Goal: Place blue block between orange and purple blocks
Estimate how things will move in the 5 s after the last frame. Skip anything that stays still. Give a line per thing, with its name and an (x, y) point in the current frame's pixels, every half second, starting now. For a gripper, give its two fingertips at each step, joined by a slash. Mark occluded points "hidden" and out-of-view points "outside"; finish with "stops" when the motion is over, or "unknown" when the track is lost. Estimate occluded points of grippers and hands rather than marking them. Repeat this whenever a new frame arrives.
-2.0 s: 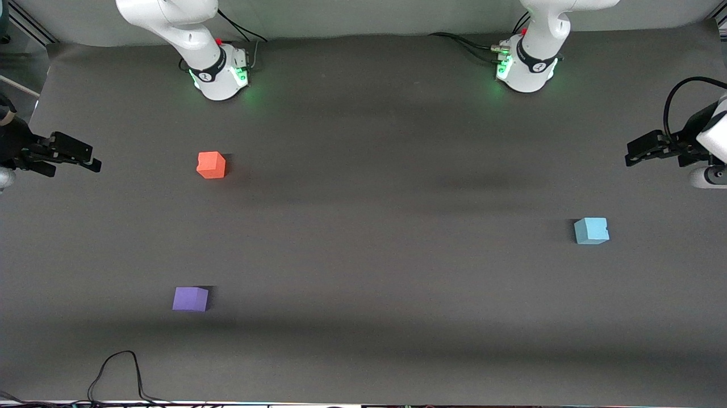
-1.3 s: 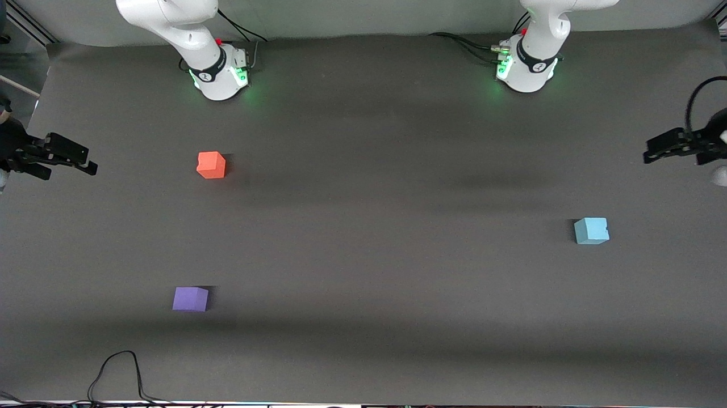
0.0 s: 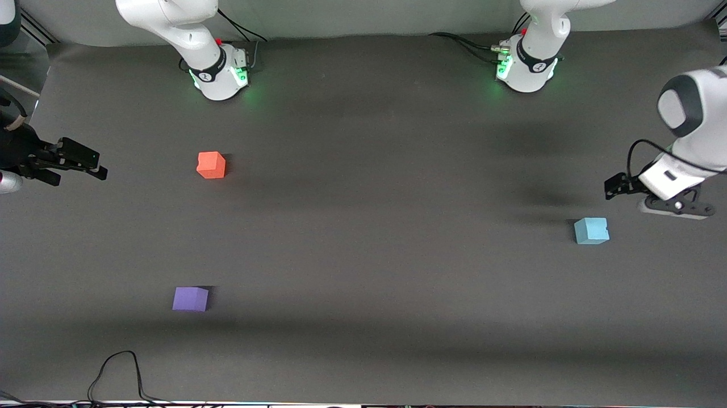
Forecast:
light blue block: (592, 231) (592, 231) (592, 231) (595, 233) (599, 236) hidden hidden (386, 198) (354, 203) stops
robot's left gripper: (610, 196)/(648, 201) (589, 216)/(623, 221) (578, 221)/(610, 226) (581, 225)/(601, 228) (585, 228)/(604, 231) (592, 222)/(614, 224) (474, 209)/(496, 206) (364, 196)/(384, 193) (341, 197)/(358, 196) (335, 199)/(362, 199) (374, 206)/(410, 202)
robot's right gripper: (61, 181)/(104, 176) (62, 182)/(105, 177) (63, 183)/(106, 177) (64, 183)/(107, 178) (64, 183)/(107, 178) (65, 185)/(108, 179) (71, 188)/(113, 182) (79, 190)/(120, 184) (84, 193)/(124, 187) (85, 194)/(125, 189) (90, 194)/(130, 188)

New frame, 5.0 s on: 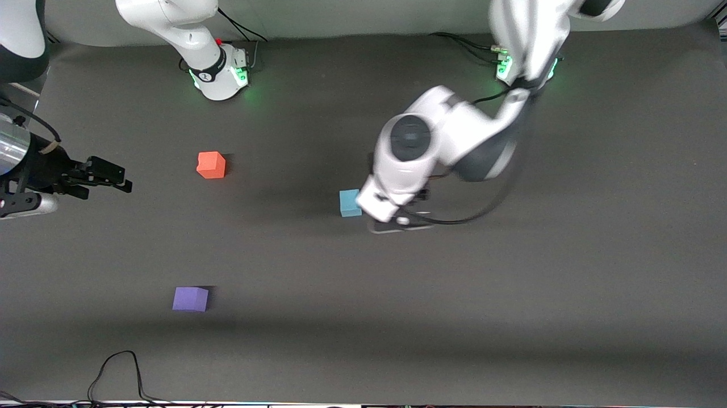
light blue block: (351, 203) (351, 203) (351, 203) (351, 203) (351, 203) (351, 203) (351, 203) hidden hidden hidden (252, 185)
robot's left gripper: (374, 206)/(410, 202) (508, 188)/(551, 184) (588, 170)/(632, 170) (619, 167)/(665, 167) (625, 167)/(673, 167) (623, 165)/(671, 166) (623, 165)/(671, 165) (620, 164)/(668, 165) (621, 165)/(669, 165) (621, 164)/(669, 166) (630, 169)/(679, 170)
robot's right gripper: (90, 194)/(130, 188) (179, 170)/(220, 165) (287, 131)/(329, 128) (320, 150)/(359, 150) (341, 172)/(373, 170) (336, 182)/(366, 178) (331, 200)/(360, 195) (331, 209)/(359, 205) (339, 211)/(356, 209) (305, 202)/(325, 201) (221, 174)/(247, 174)

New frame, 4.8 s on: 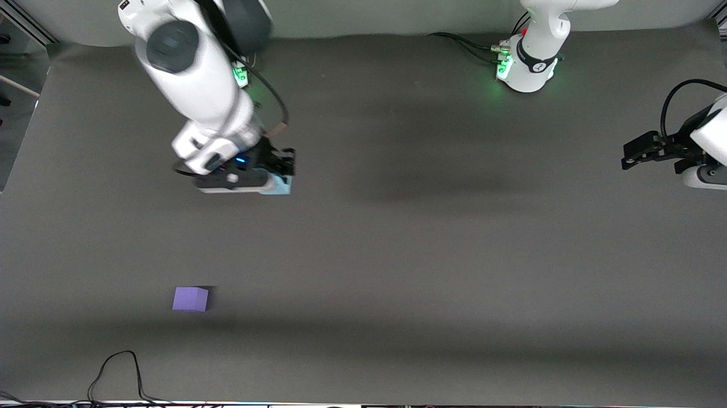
light blue block: (276, 180) (220, 192) (165, 204) (125, 216) (172, 230) (184, 231) (193, 231) (198, 230) stops
robot's right gripper: (262, 182)/(285, 181) (152, 181)/(178, 178) (73, 196)/(96, 190) (121, 224)/(141, 220) (169, 236)/(186, 234) (186, 237)/(202, 235) (186, 234)/(201, 232) (193, 234)/(208, 233) (189, 234)/(213, 231) (177, 238)/(203, 233) (135, 233)/(166, 224)

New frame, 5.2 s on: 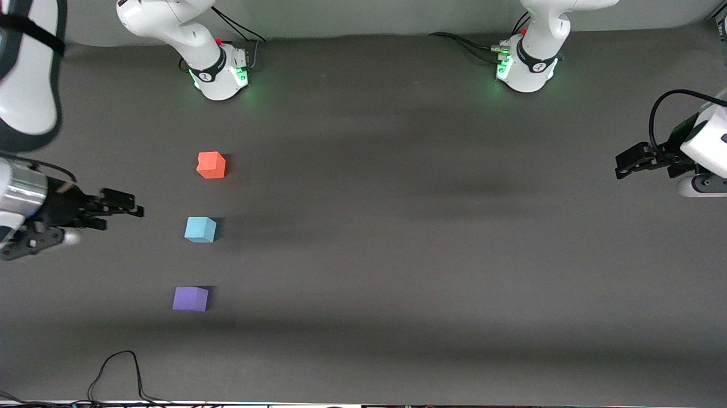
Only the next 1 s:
robot's right gripper: (108, 225)/(142, 213) (56, 194)/(100, 180) (92, 169)/(135, 159)

